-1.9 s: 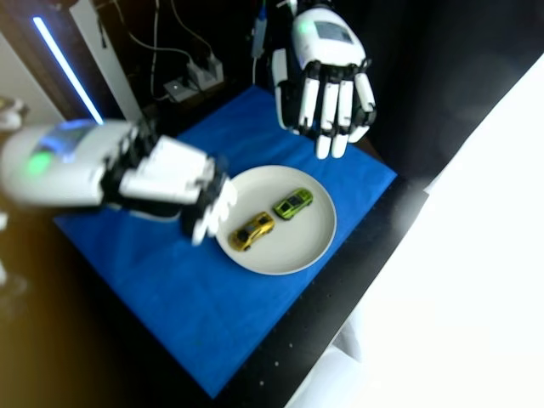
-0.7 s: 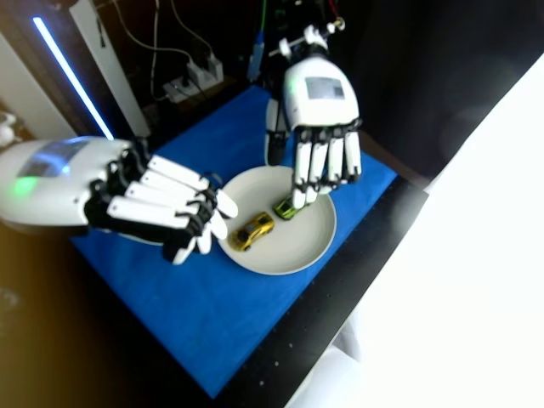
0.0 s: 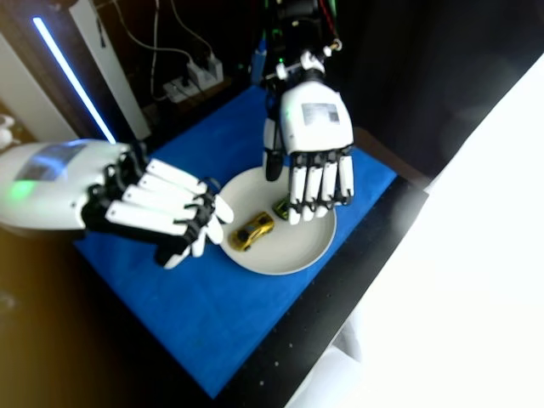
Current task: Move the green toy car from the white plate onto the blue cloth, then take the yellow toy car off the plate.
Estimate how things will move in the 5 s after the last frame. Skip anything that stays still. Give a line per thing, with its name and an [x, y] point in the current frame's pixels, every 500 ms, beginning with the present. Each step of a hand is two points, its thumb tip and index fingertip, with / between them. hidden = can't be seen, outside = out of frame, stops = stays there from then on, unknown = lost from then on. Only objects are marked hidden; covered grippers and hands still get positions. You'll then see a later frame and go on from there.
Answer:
green toy car: [293, 204] [293, 204] [293, 204] [294, 204] [294, 204] [293, 203] [291, 202] [289, 198] [280, 174] [267, 142] [254, 127]
left robot hand: [170, 236]/[230, 220] [168, 236]/[228, 218] [168, 238]/[225, 221] [168, 240]/[224, 221] [168, 243]/[223, 221] [168, 244]/[223, 221] [168, 244]/[222, 221] [168, 243]/[221, 221] [168, 242]/[221, 221] [168, 245]/[223, 223] [165, 249]/[222, 224]
right robot hand: [271, 178]/[294, 222] [274, 181]/[296, 224] [275, 185]/[298, 226] [276, 187]/[297, 228] [278, 190]/[296, 229] [279, 192]/[295, 227] [280, 193]/[296, 221] [279, 190]/[295, 213] [270, 167]/[285, 186] [255, 136]/[266, 150] [241, 118]/[248, 130]

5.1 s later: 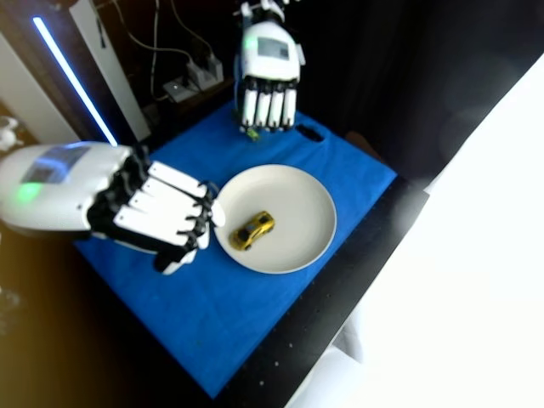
green toy car: [252, 127] [244, 134] [239, 142] stops
left robot hand: [165, 249]/[221, 224] [165, 249]/[223, 224] [171, 247]/[228, 226] [189, 238]/[239, 228] [220, 221]/[263, 222] [237, 213]/[277, 214] [245, 214]/[280, 220] [250, 215]/[283, 226] [252, 216]/[284, 227] stops
right robot hand: [240, 117]/[246, 129] [226, 113]/[244, 139] [226, 104]/[263, 140] [251, 103]/[293, 127] [251, 105]/[288, 127] [254, 108]/[287, 129] [255, 109]/[285, 129] [255, 109]/[285, 129] [255, 109]/[284, 128] [257, 109]/[283, 127] [264, 109]/[281, 124]

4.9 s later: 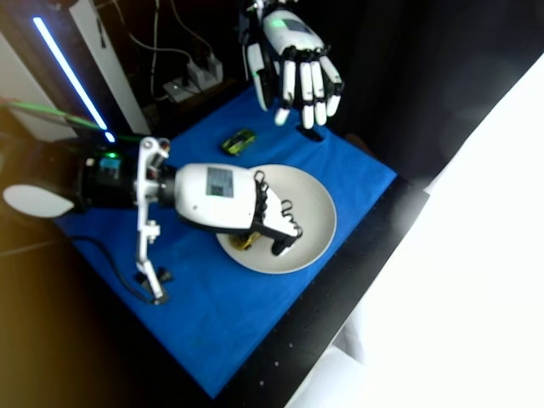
yellow toy car: [252, 231] [252, 231] [252, 231] [252, 231] [252, 235] [255, 242] [248, 240] [220, 220] [184, 197] [161, 201] [161, 204]
left robot hand: [255, 216]/[286, 226] [256, 214]/[287, 224] [255, 217]/[286, 227] [255, 218]/[285, 229] [250, 223]/[271, 234] [248, 227]/[270, 236] [239, 227]/[260, 233] [208, 211]/[233, 211] [169, 190]/[195, 184] [147, 196]/[173, 191] [138, 191]/[177, 189]
right robot hand: [265, 109]/[280, 123] [257, 109]/[286, 127] [259, 109]/[285, 127] [263, 108]/[282, 125] [260, 109]/[286, 125] [266, 107]/[280, 114] [259, 109]/[288, 127] [262, 108]/[288, 123] [268, 105]/[284, 112] [264, 105]/[293, 122] [266, 104]/[288, 118]

